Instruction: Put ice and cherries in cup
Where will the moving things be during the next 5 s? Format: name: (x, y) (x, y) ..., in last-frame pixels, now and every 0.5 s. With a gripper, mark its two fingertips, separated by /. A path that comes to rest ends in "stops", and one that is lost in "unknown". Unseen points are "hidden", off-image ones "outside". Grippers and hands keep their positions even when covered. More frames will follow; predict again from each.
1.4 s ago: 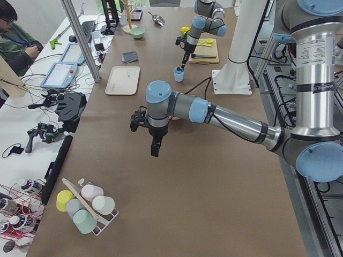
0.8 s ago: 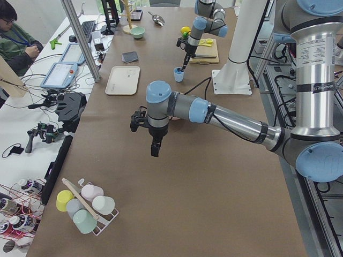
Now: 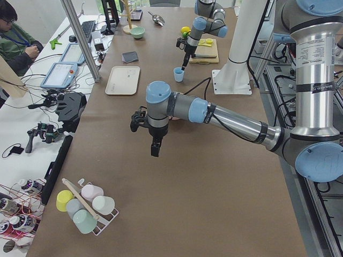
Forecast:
robot's left gripper: (156, 155)/(161, 139) (160, 161)/(164, 145) (170, 183)/(171, 164) (175, 197)/(176, 176) stops
robot's right gripper: (183, 70)/(184, 67) (179, 68)/(180, 62) (167, 52)/(168, 46) (162, 29)/(161, 23) (170, 9)/(168, 4) (179, 4)/outside (182, 6)/(182, 2) (183, 6)/(183, 2) stops

